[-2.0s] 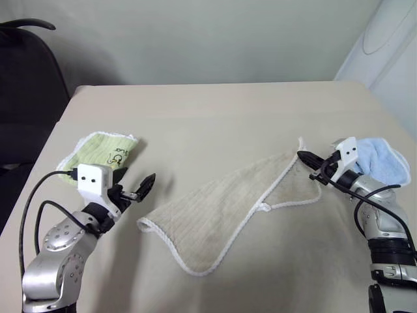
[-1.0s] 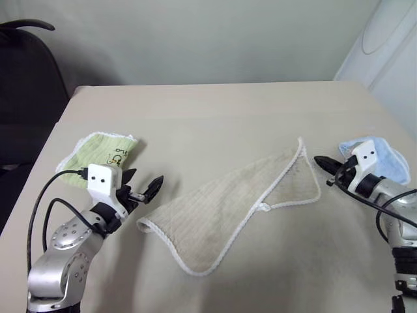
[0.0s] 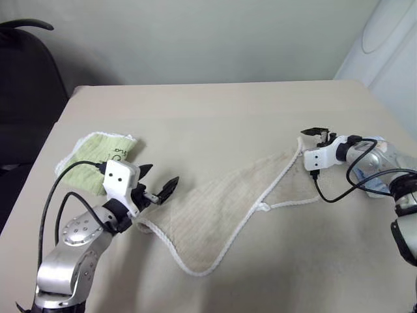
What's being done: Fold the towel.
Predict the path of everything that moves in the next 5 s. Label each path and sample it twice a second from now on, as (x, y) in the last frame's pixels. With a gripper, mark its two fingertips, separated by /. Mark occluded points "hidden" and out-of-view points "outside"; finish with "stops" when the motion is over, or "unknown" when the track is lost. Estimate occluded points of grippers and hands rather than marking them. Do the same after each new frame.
beige towel with white trim: (226, 206) (226, 206) (226, 206) (227, 206) (228, 206) (228, 207) (231, 203) (251, 168) (244, 78) (254, 167) (240, 180)
left gripper: (153, 164)/(179, 177) (153, 168)/(178, 183) (164, 184)/(182, 209) (184, 223)/(189, 259) (204, 248)/(198, 293) (207, 268)/(205, 284) (198, 256)/(198, 260) (190, 134)/(191, 137) (157, 42)/(158, 46) (173, 174)/(173, 177) (163, 191)/(163, 194)
right gripper: (302, 153)/(300, 132) (297, 151)/(293, 138) (302, 149)/(299, 144) (309, 153)/(306, 149) (311, 158)/(308, 153) (312, 162)/(309, 157) (317, 162)/(315, 157) (343, 117)/(342, 112) (364, 67)/(365, 61) (342, 175)/(343, 170) (334, 171)/(334, 166)

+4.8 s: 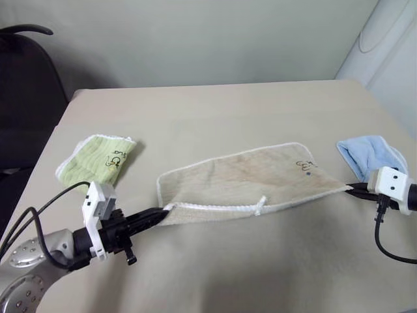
beige towel with white trim: (246, 185) (231, 173) (233, 173) (234, 173) (231, 173) (229, 173) (230, 173) (239, 172) (235, 174) (227, 176) (222, 177)
left gripper: (168, 209)/(169, 212) (154, 165)/(155, 168) (155, 158)/(164, 166) (156, 151)/(174, 165) (169, 157)/(188, 175) (169, 174)/(185, 195) (167, 181)/(182, 203) (161, 165)/(181, 179) (159, 162)/(180, 171) (158, 163)/(179, 169) (159, 172)/(178, 174)
right gripper: (345, 190)/(346, 185) (316, 142)/(316, 138) (316, 143)/(316, 139) (317, 145)/(315, 140) (309, 154)/(307, 148) (303, 164)/(296, 147) (302, 164)/(295, 148) (317, 165)/(310, 148) (299, 168)/(296, 151) (272, 172)/(274, 156) (259, 163)/(263, 155)

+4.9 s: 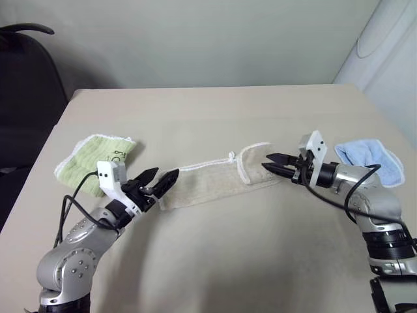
beige towel with white trim: (222, 177) (221, 177) (225, 177) (231, 176) (227, 175) (220, 171) (230, 170) (242, 172) stops
left gripper: (158, 168)/(179, 170) (164, 191)/(173, 193) (169, 196)/(172, 199) (175, 191)/(177, 195) (169, 186)/(170, 190) (168, 164)/(170, 168) (219, 153)/(220, 156) (285, 160)/(286, 163) (234, 159)/(235, 162) (202, 156)/(203, 159) (204, 146)/(205, 149)
right gripper: (261, 164)/(266, 156) (251, 158)/(253, 154) (242, 150)/(242, 148) (245, 144)/(246, 141) (249, 141)/(250, 139) (255, 138)/(256, 136) (277, 130)/(278, 128) (308, 123)/(309, 121) (284, 137)/(286, 135) (268, 148)/(270, 145) (270, 149)/(274, 145)

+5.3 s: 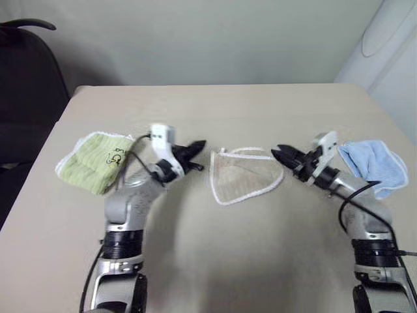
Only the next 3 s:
beige towel with white trim: (244, 175) (244, 175) (244, 175) (262, 164) (324, 133) (376, 151) (377, 153)
left gripper: (205, 140)/(206, 143) (182, 145)/(184, 149) (189, 149)/(190, 152) (194, 151)/(196, 154) (198, 153)/(199, 156) (208, 154)/(210, 156) (208, 155)/(209, 158)
right gripper: (271, 150)/(277, 145) (277, 155)/(276, 152) (253, 173)/(251, 170) (269, 163)/(267, 159) (334, 129)/(333, 124) (380, 166)/(382, 161) (399, 164)/(401, 158)

